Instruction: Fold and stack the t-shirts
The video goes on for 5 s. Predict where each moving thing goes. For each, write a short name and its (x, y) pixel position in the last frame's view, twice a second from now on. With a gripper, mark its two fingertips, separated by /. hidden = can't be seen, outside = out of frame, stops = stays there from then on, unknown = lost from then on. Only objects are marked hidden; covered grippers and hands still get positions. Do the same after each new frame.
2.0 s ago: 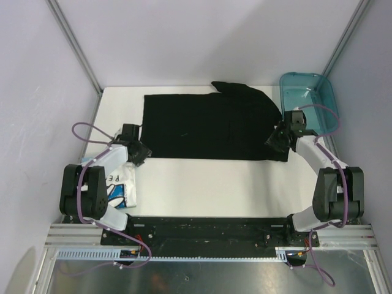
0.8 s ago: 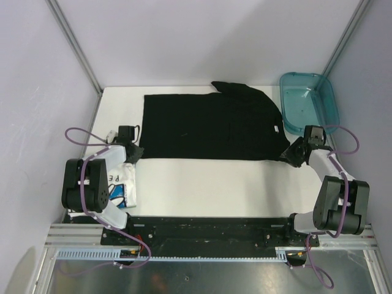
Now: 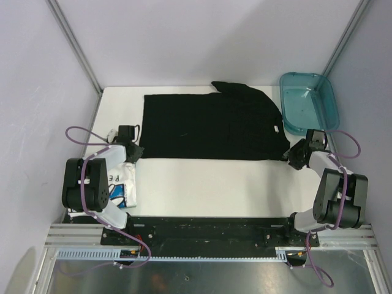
black t-shirt: (216, 124) (216, 124) (219, 129) (220, 143) (219, 151) (217, 154) stops
robot's left gripper: (139, 156)/(139, 156) (139, 156)/(139, 156) (143, 159)/(143, 159) (137, 179)/(137, 179) (131, 189)/(131, 189) (129, 179)/(136, 170) (142, 133)/(148, 129) (142, 124)/(146, 121) (141, 124)/(145, 121) (141, 122)/(145, 119) (138, 122)/(140, 120)
robot's right gripper: (284, 156)/(289, 162) (287, 157)/(287, 157) (299, 165)/(299, 165) (303, 181)/(303, 181) (299, 192)/(300, 193) (292, 164)/(303, 177) (265, 132)/(277, 140) (257, 117)/(268, 123) (252, 116)/(263, 122) stops

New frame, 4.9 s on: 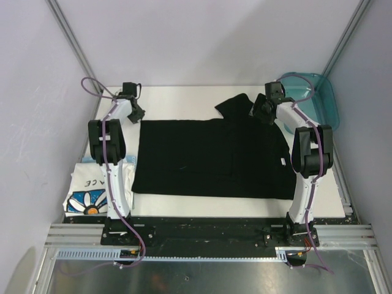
robot's left gripper: (138, 122)/(141, 119) (140, 120)/(143, 118) (140, 120)/(143, 118) (140, 120)/(143, 118) (140, 120)/(143, 118) (143, 122)/(145, 120) (144, 122)/(144, 122) (145, 122)/(145, 122) stops
robot's right gripper: (251, 116)/(262, 122) (250, 116)/(261, 120) (250, 117)/(261, 122) (252, 117)/(262, 122) (252, 117)/(263, 122) (252, 119)/(263, 124) (251, 110)/(262, 115) (250, 105)/(260, 108) (251, 106)/(260, 109) (251, 104)/(260, 107) (251, 105)/(255, 107)

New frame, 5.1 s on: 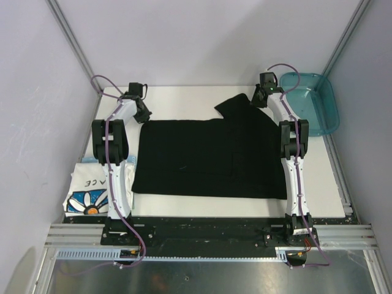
black t-shirt: (217, 154) (217, 154) (217, 153) (217, 153) (217, 155) (217, 160) (217, 166) (217, 167) stops
robot's left gripper: (147, 121)/(147, 121) (147, 121)/(147, 121) (147, 121)/(147, 121) (145, 115)/(145, 115) (142, 117)/(142, 117) (141, 122)/(141, 122) (140, 134)/(140, 134) (138, 139)/(138, 139) (137, 143)/(137, 143) (137, 146)/(137, 146) (135, 146)/(135, 146)
robot's right gripper: (252, 105)/(255, 106) (254, 107)/(254, 107) (256, 109)/(256, 109) (261, 101)/(261, 101) (266, 110)/(266, 110) (273, 125)/(273, 125) (274, 150)/(274, 150) (274, 151)/(274, 151) (273, 159)/(273, 159) (274, 164)/(274, 164) (275, 165)/(275, 165)

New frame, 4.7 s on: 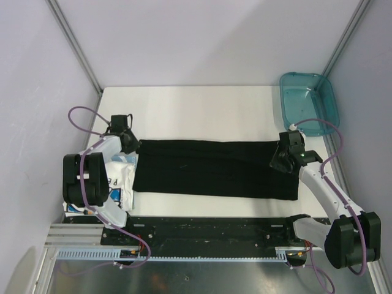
robot's left gripper: (137, 148)/(137, 148) (136, 150)/(136, 150) (136, 150)/(136, 150) (132, 157)/(140, 151) (150, 146)/(155, 144) (155, 155)/(159, 152) (153, 158)/(157, 156) (154, 162)/(157, 161) (149, 159)/(152, 158) (145, 167)/(146, 166) (149, 154)/(152, 153)
robot's right gripper: (273, 165)/(273, 165) (275, 166)/(275, 166) (278, 169)/(278, 169) (278, 172)/(278, 172) (266, 168)/(272, 171) (236, 154)/(241, 155) (225, 156)/(230, 156) (221, 163)/(225, 163) (222, 166)/(225, 166) (222, 166)/(226, 166) (236, 151)/(241, 152)

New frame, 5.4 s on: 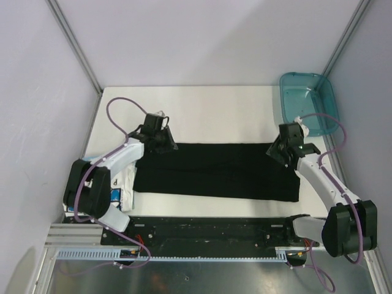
black t-shirt: (217, 170) (217, 170) (217, 170) (217, 170) (217, 170) (217, 169) (214, 165) (203, 156) (200, 143) (204, 136) (205, 135)
robot's left gripper: (174, 149)/(177, 148) (183, 157)/(186, 156) (184, 157)/(187, 156) (184, 157)/(187, 156) (184, 157)/(187, 156) (184, 157)/(187, 156) (183, 156)/(185, 156) (178, 156)/(181, 155) (176, 163)/(179, 162) (171, 170)/(177, 170) (168, 176)/(175, 177)
robot's right gripper: (269, 153)/(276, 157) (277, 175)/(285, 186) (274, 188)/(280, 200) (272, 183)/(279, 200) (271, 183)/(278, 201) (272, 178)/(278, 194) (267, 167)/(275, 179) (249, 146)/(260, 152) (242, 118)/(253, 120) (247, 111)/(261, 115) (252, 112)/(266, 116)

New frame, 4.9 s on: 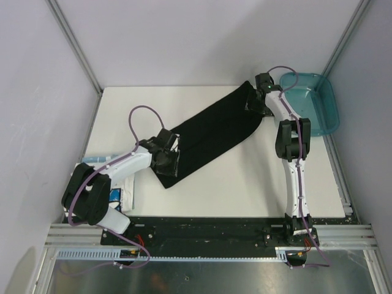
black t-shirt: (205, 135) (205, 135) (207, 137) (208, 142) (207, 147) (208, 147) (207, 147) (205, 149) (205, 149) stops
robot's left gripper: (170, 174)/(176, 175) (167, 179)/(176, 180) (175, 184)/(175, 184) (187, 198)/(187, 198) (209, 199)/(211, 198) (206, 197)/(212, 196) (199, 194)/(199, 194) (190, 198)/(190, 198) (175, 191)/(180, 191) (172, 179)/(178, 178) (170, 167)/(177, 165)
robot's right gripper: (250, 112)/(264, 116) (252, 117)/(266, 121) (251, 116)/(265, 121) (241, 112)/(255, 115) (240, 112)/(255, 114) (251, 108)/(265, 112) (255, 114)/(264, 117) (256, 117)/(266, 120) (258, 110)/(270, 114) (258, 113)/(266, 116) (245, 108)/(256, 110)

